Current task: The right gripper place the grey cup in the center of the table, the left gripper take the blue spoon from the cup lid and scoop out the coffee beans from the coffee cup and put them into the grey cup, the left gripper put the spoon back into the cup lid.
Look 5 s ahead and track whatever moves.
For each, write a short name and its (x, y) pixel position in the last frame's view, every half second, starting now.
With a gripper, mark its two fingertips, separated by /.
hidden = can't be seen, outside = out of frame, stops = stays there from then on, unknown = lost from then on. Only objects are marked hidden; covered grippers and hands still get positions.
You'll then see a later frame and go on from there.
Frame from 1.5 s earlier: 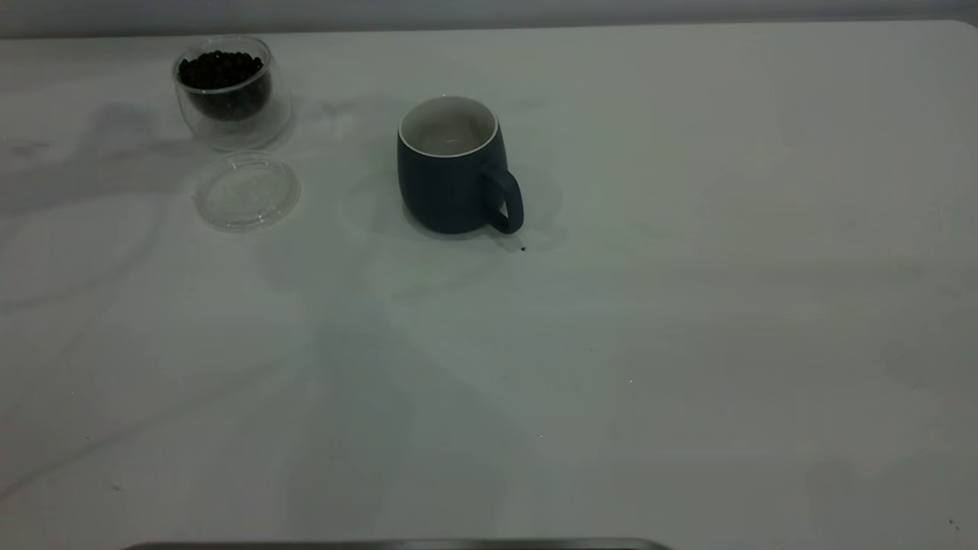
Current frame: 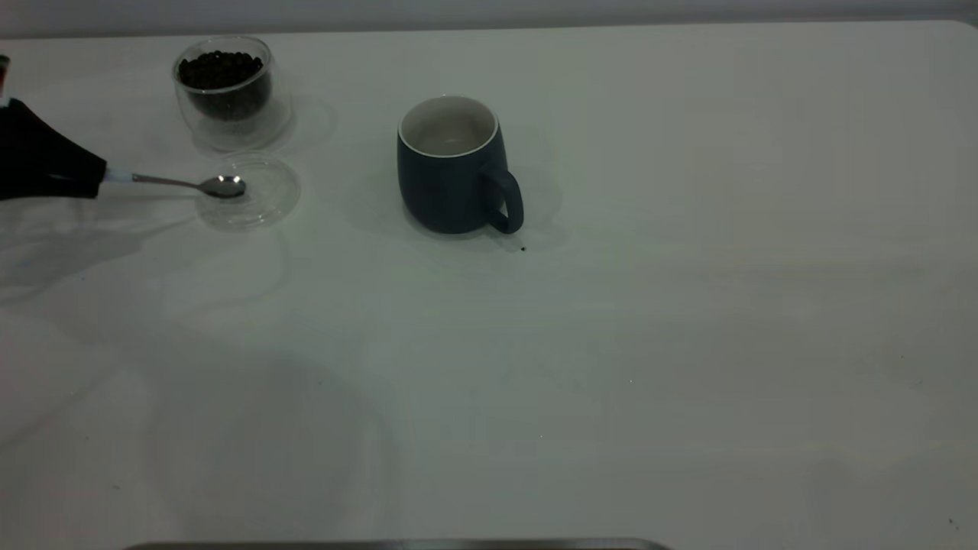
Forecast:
blue-handled metal spoon: (157, 180) (177, 187) (190, 188) (191, 189) (193, 188) (194, 187) (195, 185) stops
robot's left gripper: (94, 174)/(98, 164) (122, 187)/(125, 176) (140, 201)/(142, 190) (140, 199)/(142, 188) (141, 201)/(145, 180) (141, 200)/(145, 167) (141, 190)/(145, 156) (141, 191)/(145, 151) (90, 196)/(94, 151) outside outside

